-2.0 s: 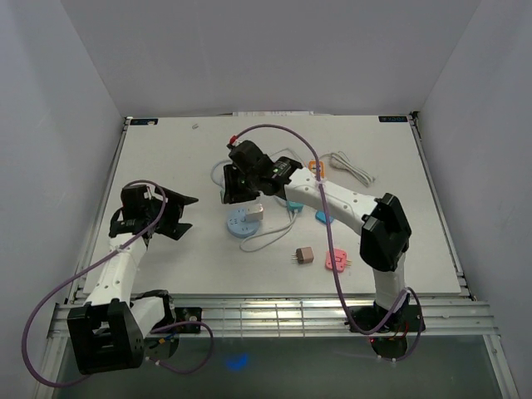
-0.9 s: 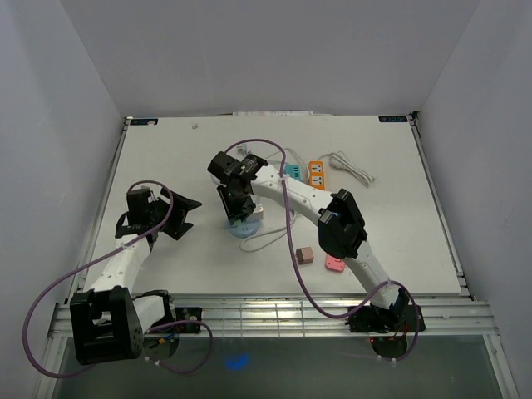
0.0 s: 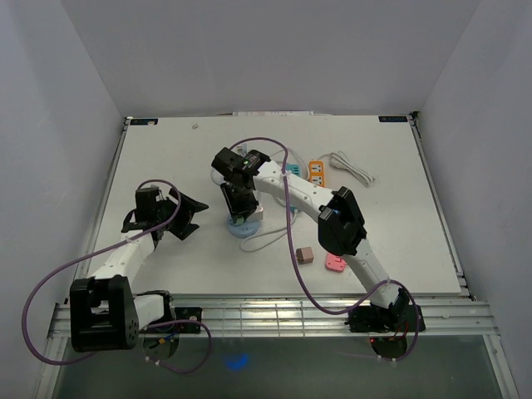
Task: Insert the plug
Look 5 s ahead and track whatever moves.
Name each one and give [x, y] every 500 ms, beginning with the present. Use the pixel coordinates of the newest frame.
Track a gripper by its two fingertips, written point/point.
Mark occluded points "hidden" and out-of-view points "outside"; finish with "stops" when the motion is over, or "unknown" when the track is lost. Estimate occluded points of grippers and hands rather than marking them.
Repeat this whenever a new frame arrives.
green plug: [239, 219] [239, 220] [244, 219] [256, 221] [259, 222] [259, 220] [259, 220] [258, 220] [254, 219] [254, 219] [263, 224]
round light blue socket hub: [244, 224] [244, 225] [249, 222] [260, 224] [263, 224] [263, 224] [263, 224] [262, 224] [258, 223] [258, 222] [266, 226]
white adapter: [254, 213] [254, 213] [259, 208] [270, 208] [273, 208] [273, 208] [273, 208] [272, 208] [268, 206] [268, 205] [275, 209]
robot's left gripper: [198, 225]/[207, 206] [203, 226]/[214, 208] [209, 229]/[219, 213] [209, 231]/[219, 215] [209, 231]/[219, 215] [209, 231]/[220, 215] [212, 233]/[223, 218] [213, 234]/[224, 219] [214, 234]/[225, 219] [215, 235]/[226, 219] [221, 231]/[232, 216]
robot's right gripper: [235, 221]/[243, 219] [236, 223]/[243, 221] [241, 221]/[249, 218] [254, 225]/[261, 221] [258, 226]/[264, 221] [258, 224]/[264, 220] [258, 225]/[265, 220] [257, 225]/[264, 221] [251, 224]/[258, 220] [252, 224]/[259, 220] [263, 229]/[270, 224]

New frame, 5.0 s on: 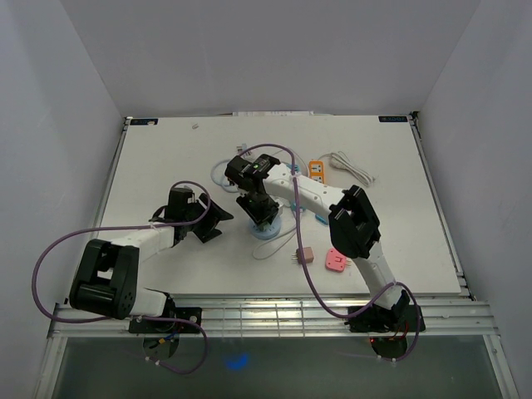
robot's right gripper: [263, 229]/[270, 224] [262, 228]/[269, 223] [263, 231]/[270, 226] [261, 227]/[268, 222] [256, 227]/[267, 220] [253, 226]/[267, 217] [253, 219]/[266, 210] [251, 210]/[265, 200] [256, 225]/[268, 214] [252, 218]/[263, 207] [255, 226]/[265, 215]

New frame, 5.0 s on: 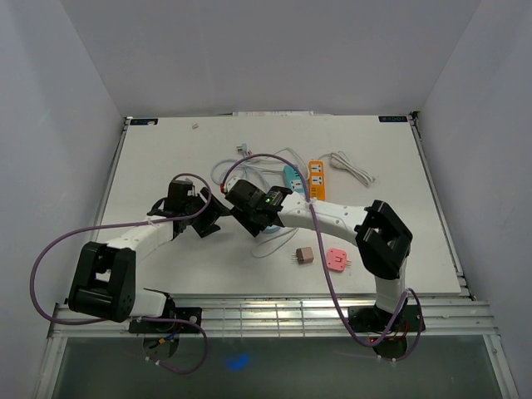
robot's left gripper: [220, 227]/[232, 213] [220, 227]/[232, 213] [219, 228]/[232, 213] [219, 228]/[232, 214] [219, 228]/[232, 214] [219, 229]/[232, 215] [220, 229]/[233, 215] [220, 228]/[233, 215] [220, 228]/[233, 215] [220, 229]/[233, 215] [213, 218]/[228, 204]
robot's right gripper: [255, 226]/[265, 215] [256, 223]/[266, 213] [258, 220]/[263, 215] [257, 218]/[263, 212] [257, 214]/[263, 209] [255, 212]/[261, 207] [254, 213]/[260, 208] [255, 213]/[261, 208] [255, 213]/[260, 208] [254, 213]/[260, 208] [249, 220]/[263, 209]

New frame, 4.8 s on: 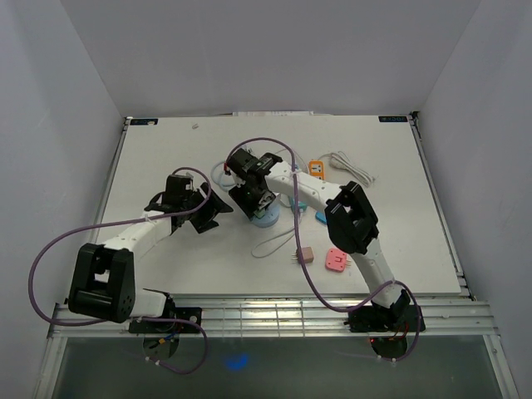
green plug: [260, 211] [260, 211] [260, 210] [258, 211] [248, 213] [224, 216] [194, 219] [194, 219] [182, 217] [179, 213] [178, 211]
round light blue socket hub: [263, 214] [264, 214] [265, 214] [263, 214] [254, 217] [231, 221] [204, 225] [204, 225] [192, 223] [189, 219] [189, 216]
white adapter: [273, 197] [273, 197] [274, 197] [272, 198] [263, 202] [240, 210] [211, 218] [211, 218] [200, 213] [196, 208] [195, 205]
teal power strip: [295, 188] [295, 188] [295, 188] [295, 188] [295, 188] [295, 188] [295, 188] [295, 188] [295, 188] [289, 195] [283, 200]
robot's left gripper: [217, 223]/[231, 209] [211, 216]/[227, 202] [223, 211]/[243, 199] [249, 205]/[271, 198] [252, 208]/[274, 201] [216, 199]/[235, 188] [230, 203]/[251, 195] [253, 218]/[275, 212] [229, 211]/[248, 200] [218, 193]/[236, 181] [243, 190]/[266, 185]
robot's right gripper: [251, 219]/[263, 208] [243, 211]/[259, 199] [269, 185]/[288, 176] [287, 186]/[300, 182] [285, 187]/[297, 184] [238, 208]/[248, 202] [268, 194]/[284, 188] [288, 194]/[310, 188] [287, 195]/[306, 190] [280, 208]/[297, 202] [288, 193]/[311, 186]

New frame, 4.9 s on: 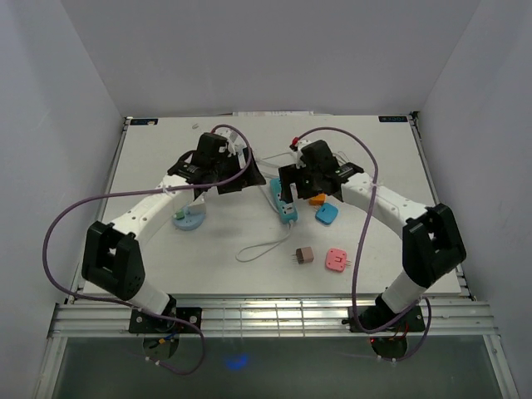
brown plug: [303, 255] [303, 255] [303, 255] [303, 255] hidden [303, 255] [303, 255] hidden hidden hidden [292, 205]
robot's left gripper: [241, 188]/[264, 182] [284, 220]/[305, 235] [299, 228]/[308, 253] [305, 233]/[311, 257] [306, 239]/[313, 262] [300, 245]/[307, 264] [302, 249]/[307, 261] [307, 223]/[314, 236] [310, 217]/[316, 230] [306, 216]/[313, 228] [278, 203]/[297, 223]
robot's right gripper: [283, 197]/[305, 190] [322, 196]/[345, 196] [338, 190]/[361, 193] [341, 191]/[363, 194] [340, 191]/[362, 194] [340, 192]/[362, 195] [336, 194]/[356, 197] [321, 206]/[334, 208] [310, 216]/[319, 218] [310, 216]/[315, 217] [300, 203]/[305, 203]

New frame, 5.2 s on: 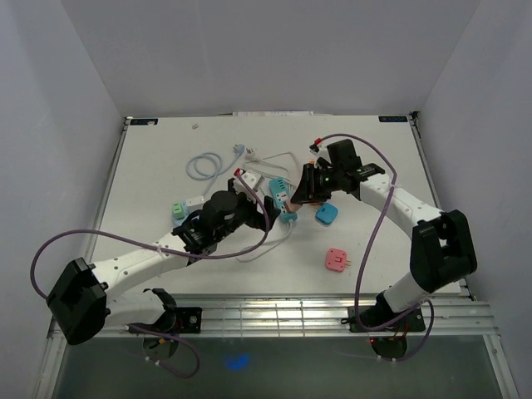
teal power strip: [283, 200] [283, 200] [283, 200] [281, 200] [287, 198] [287, 196] [285, 194] [285, 202] [286, 216] [287, 223] [287, 223]
brown plug: [292, 205] [291, 204] [290, 203] [287, 205] [294, 205] hidden hidden hidden [294, 231] stops
robot's left gripper: [257, 197]/[280, 210] [242, 201]/[267, 207] [239, 203]/[263, 207] [237, 207]/[261, 209] [239, 207]/[263, 208] [237, 196]/[259, 194] [237, 197]/[259, 196] [235, 192]/[257, 190] [233, 194]/[256, 193] [227, 187]/[251, 185] [225, 185]/[247, 182]
robot's right gripper: [292, 200]/[298, 201] [287, 200]/[294, 199] [288, 200]/[295, 199] [284, 202]/[291, 200] [290, 201]/[297, 199] [293, 201]/[300, 199] [287, 196]/[294, 193] [287, 217]/[294, 214] [290, 237]/[307, 228] [312, 210]/[337, 204] [314, 208]/[337, 203]

